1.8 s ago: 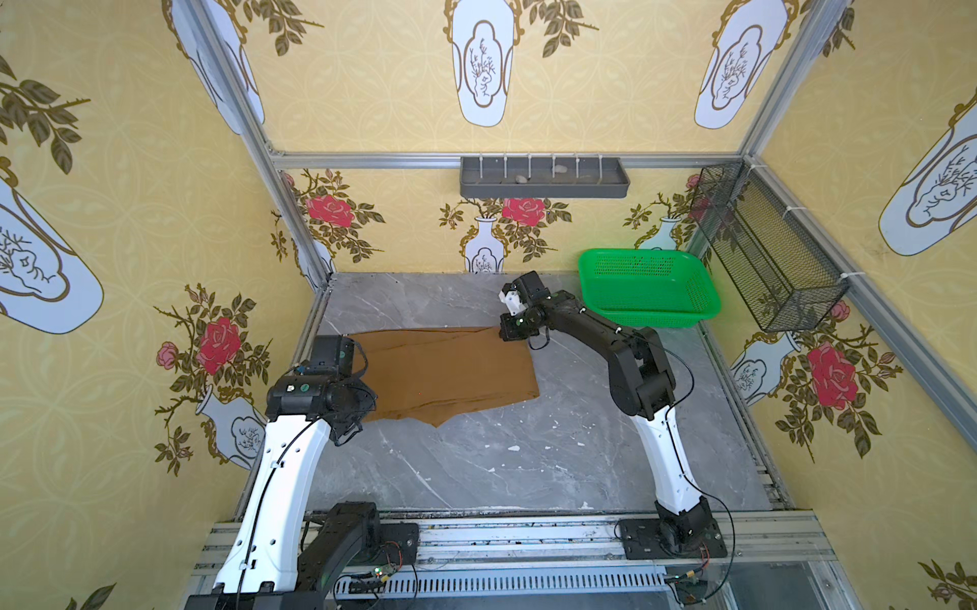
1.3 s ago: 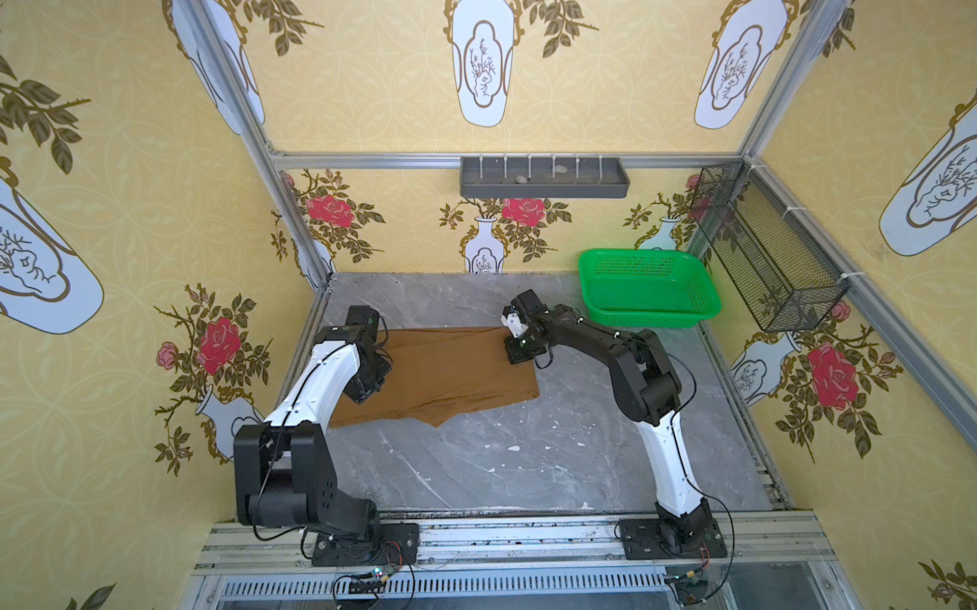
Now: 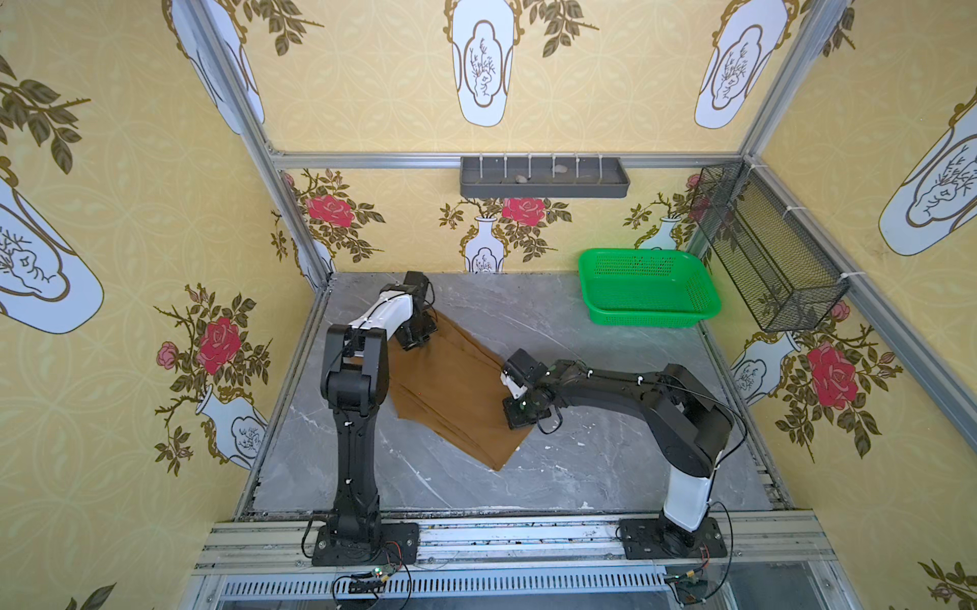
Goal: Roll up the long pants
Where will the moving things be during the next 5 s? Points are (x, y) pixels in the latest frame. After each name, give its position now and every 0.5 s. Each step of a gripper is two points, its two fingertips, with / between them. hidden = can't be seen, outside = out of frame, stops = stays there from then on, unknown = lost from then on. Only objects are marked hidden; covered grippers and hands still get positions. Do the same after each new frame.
brown long pants: (455, 387) (482, 386) (482, 386) (482, 386) (482, 386) (484, 383) (487, 379) (489, 376) (492, 371) stops
left gripper: (423, 342)/(411, 348) (471, 324)/(456, 330) (475, 307)/(455, 316) (438, 321)/(420, 330) (437, 330)/(419, 339) (436, 338)/(417, 346) (434, 344)/(416, 352) (432, 352)/(414, 359) (427, 363)/(409, 369) stops
right gripper: (508, 419)/(513, 427) (525, 359)/(530, 368) (518, 310)/(521, 317) (483, 312)/(486, 318) (468, 325)/(471, 330) (465, 321)/(468, 326) (466, 313)/(469, 319) (468, 306)/(471, 312) (473, 302)/(476, 308) (477, 290)/(480, 296) (483, 285)/(486, 291)

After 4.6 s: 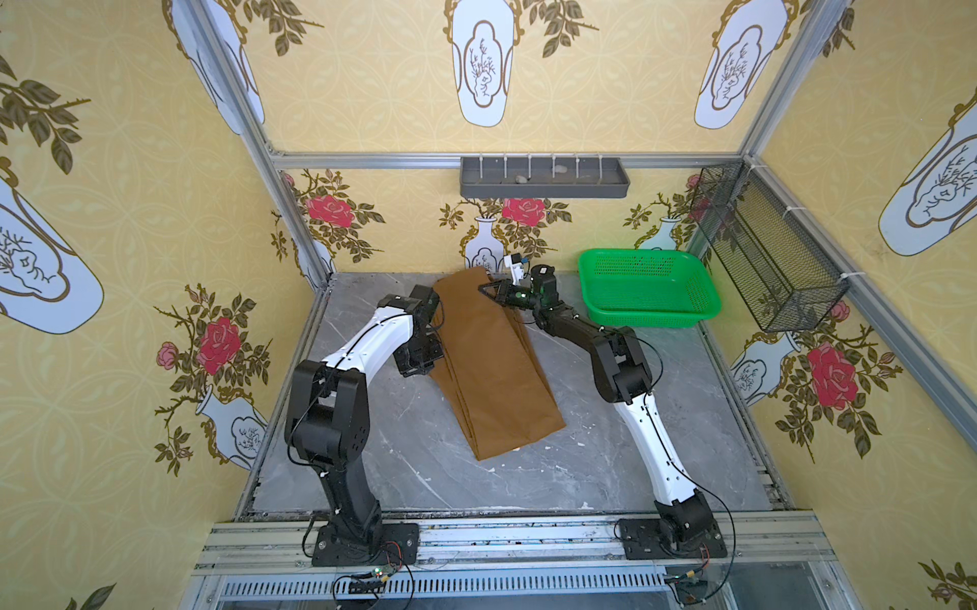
brown long pants: (493, 366) (493, 363) (493, 361) (493, 361) (487, 367) (477, 383) (479, 395) (487, 398) stops
left gripper: (429, 368)/(411, 375) (432, 368)/(415, 374) (440, 341)/(423, 350) (465, 333)/(450, 340) (479, 333)/(466, 339) (478, 345)/(464, 351) (475, 358)/(461, 362) (474, 357)/(460, 360) (481, 340)/(462, 349) (466, 385)/(451, 397) (461, 421)/(449, 435)
right gripper: (478, 287)/(481, 293) (485, 285)/(488, 291) (513, 294)/(516, 302) (518, 355)/(522, 363) (505, 413)/(509, 422) (483, 454)/(488, 463) (497, 472)/(502, 481) (519, 467)/(523, 478) (503, 395)/(501, 430) (540, 456)/(549, 475) (557, 501)/(576, 507)

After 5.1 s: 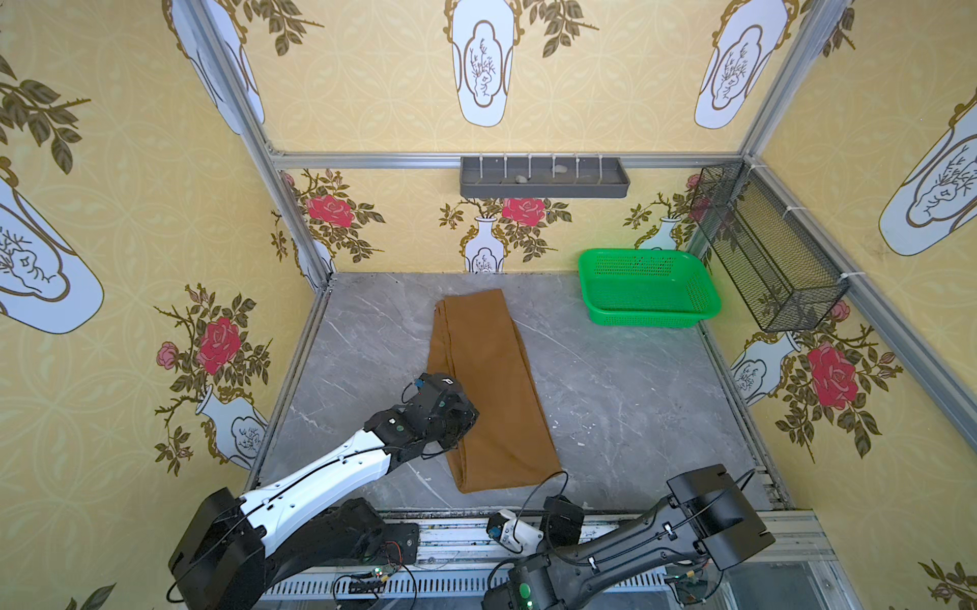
brown long pants: (487, 398) (482, 402) (479, 405) (477, 406) (476, 407) (475, 413) (475, 433) (475, 428) (475, 423) stops
left gripper: (464, 422)/(452, 436) (452, 462)/(441, 475) (444, 486)/(435, 498) (443, 486)/(433, 498) (442, 487)/(431, 498) (428, 488)/(418, 501) (395, 480)/(383, 495) (408, 474)/(396, 490) (420, 474)/(409, 490) (447, 469)/(435, 485) (441, 483)/(429, 496)
right gripper: (553, 500)/(572, 506) (530, 496)/(550, 499) (514, 489)/(534, 489) (510, 475)/(529, 476) (505, 459)/(524, 463) (487, 478)/(508, 482) (482, 532)/(499, 538) (492, 508)/(506, 515) (477, 494)/(492, 499) (472, 481)/(483, 484) (468, 476)/(477, 478)

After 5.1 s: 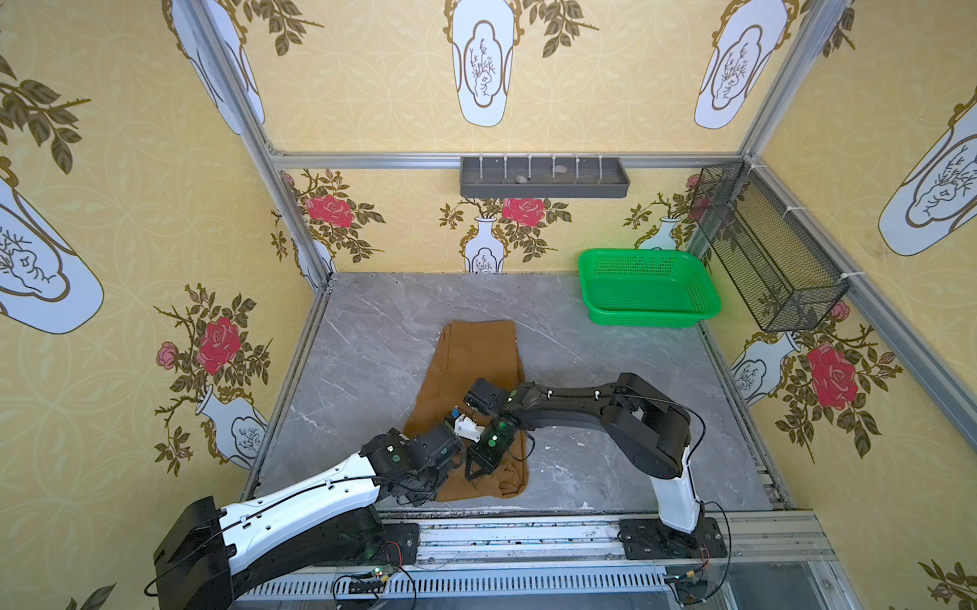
left gripper: (438, 486)/(426, 499) (427, 490)/(417, 500) (426, 489)/(416, 500) (427, 488)/(417, 499) (426, 488)/(415, 499) (423, 490)/(412, 500) (423, 493)/(411, 503) (416, 477)/(404, 492) (418, 471)/(405, 486) (429, 457)/(417, 473) (445, 460)/(433, 473)
right gripper: (467, 476)/(476, 477) (476, 471)/(487, 474) (523, 443)/(539, 460) (526, 501)/(544, 510) (498, 480)/(516, 488) (490, 451)/(510, 461) (484, 470)/(504, 474) (479, 499)/(496, 506) (480, 478)/(491, 481) (474, 471)/(480, 474) (474, 465)/(480, 468)

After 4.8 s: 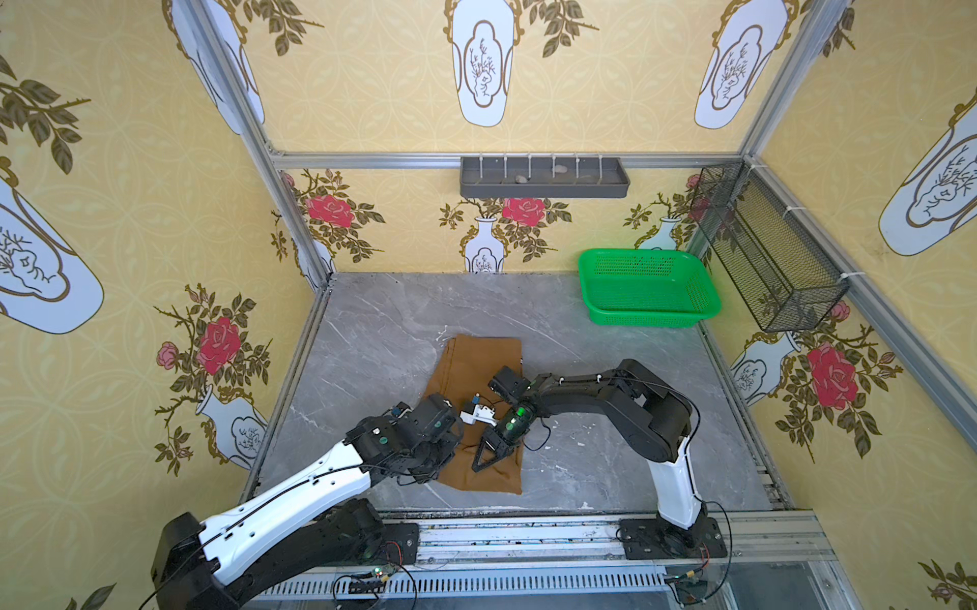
brown long pants: (476, 416) (478, 413) (478, 413) (478, 413) (478, 413) (477, 413) (474, 411) (475, 414) (477, 417) (482, 416) (494, 407)
left gripper: (447, 454)/(435, 470) (443, 468)/(430, 479) (437, 473)/(426, 483) (436, 472)/(425, 482) (435, 472)/(424, 481) (433, 473)/(423, 483) (433, 471)/(422, 482) (428, 460)/(416, 473) (423, 450)/(411, 464) (427, 441)/(415, 456) (444, 432)/(432, 446)
right gripper: (473, 467)/(479, 470) (475, 464)/(481, 467) (484, 459)/(492, 461) (504, 457)/(519, 463) (509, 456)/(529, 465) (494, 459)/(514, 466) (493, 465)/(513, 469) (490, 471)/(506, 475) (488, 477)/(499, 480) (490, 472)/(496, 476) (498, 453)/(502, 458)

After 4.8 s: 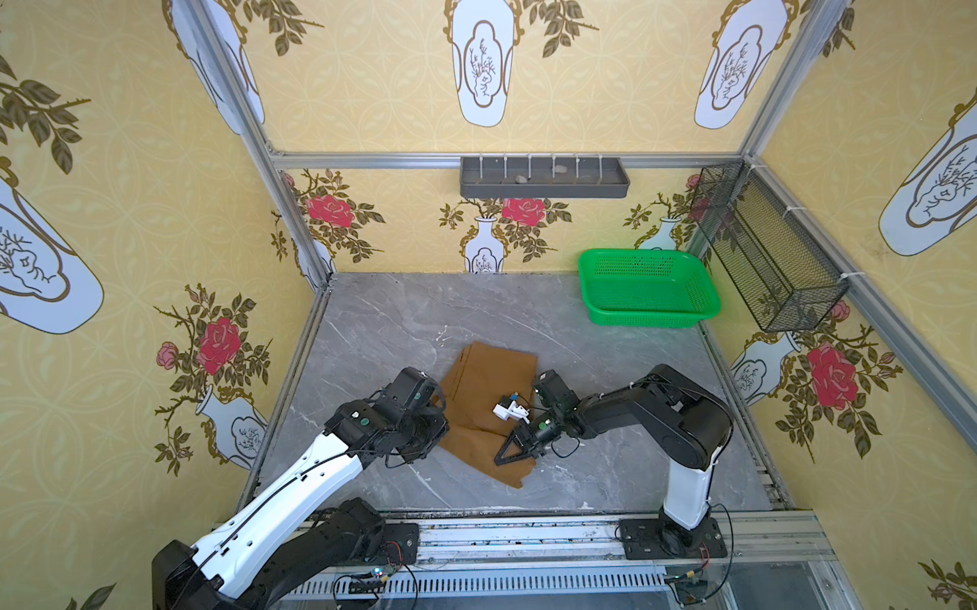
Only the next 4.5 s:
brown long pants: (489, 412) (502, 401) (505, 401) (509, 400) (514, 396) (519, 391) (525, 386) (523, 387) (509, 398) (496, 409)
left gripper: (438, 436)/(426, 451) (453, 427)/(441, 438) (457, 418)/(445, 430) (470, 406)/(458, 418) (482, 404)/(470, 417) (488, 401)/(476, 414) (494, 398)/(482, 412) (491, 397)/(478, 410) (474, 397)/(461, 411) (457, 398)/(444, 412)
right gripper: (495, 461)/(499, 465) (502, 442)/(505, 448) (503, 443)/(506, 448) (505, 441)/(508, 445) (507, 436)/(513, 441) (509, 436)/(520, 441) (510, 436)/(527, 442) (509, 441)/(528, 447) (502, 451)/(521, 459) (496, 462)/(513, 471)

